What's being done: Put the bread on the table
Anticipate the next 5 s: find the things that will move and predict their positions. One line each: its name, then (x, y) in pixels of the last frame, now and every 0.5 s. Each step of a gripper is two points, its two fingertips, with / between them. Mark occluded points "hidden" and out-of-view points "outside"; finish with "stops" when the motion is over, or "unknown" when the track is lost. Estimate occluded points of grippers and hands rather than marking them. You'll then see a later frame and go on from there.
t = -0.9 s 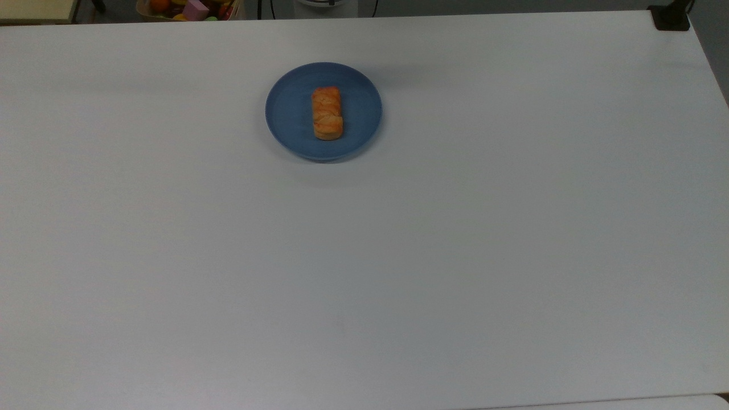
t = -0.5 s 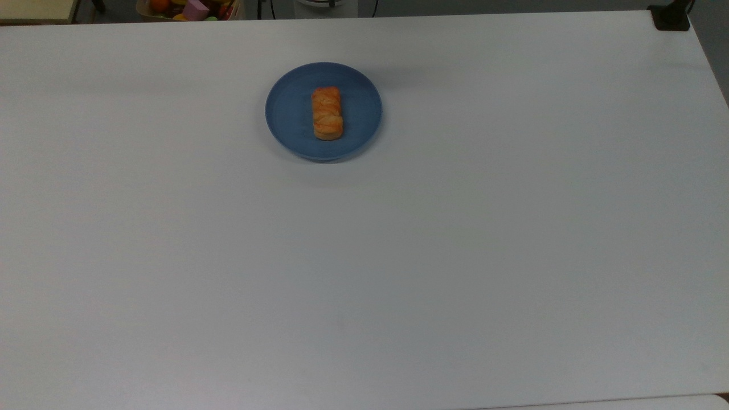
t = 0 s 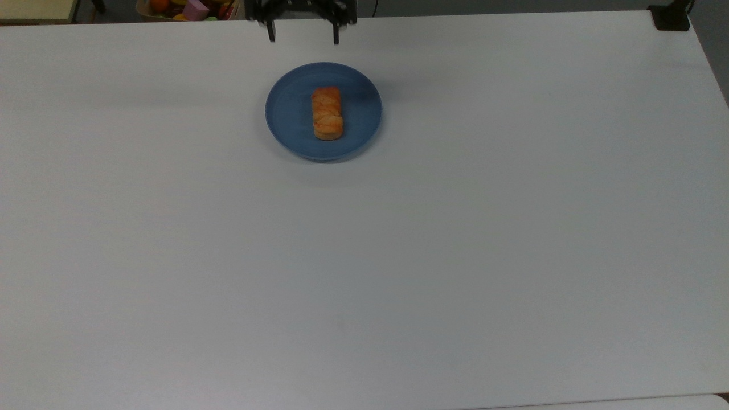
golden bread roll: (327, 113) (327, 113) (327, 113) (327, 112) (324, 103) (314, 69) (296, 29) (251, 22) (177, 17) (160, 51) (158, 79)
gripper: (275, 36)/(334, 37) (291, 85)/(342, 86) (301, 108)/(348, 108) (315, 120)/(345, 119) (321, 107)/(331, 107) (307, 71)/(318, 72) (294, 25)/(307, 25) (242, 22)/(255, 22) (170, 15)/(183, 14) (154, 56)/(168, 55) (154, 86)/(166, 86)

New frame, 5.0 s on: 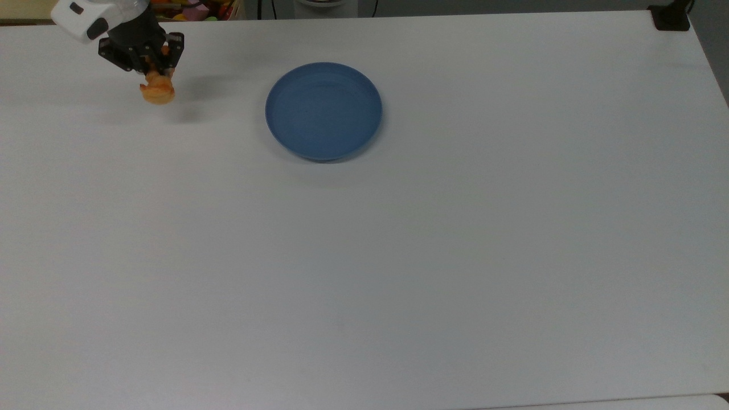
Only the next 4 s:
golden bread roll: (158, 77) (160, 93) (163, 103) (154, 102) stops
gripper: (154, 84)/(166, 83) (154, 102)/(171, 100) (157, 112)/(175, 111) (140, 109)/(185, 106) (131, 105)/(178, 103) (97, 58)/(150, 56) (68, 4)/(129, 1) (168, 5)/(232, 4) (256, 8)/(321, 8)

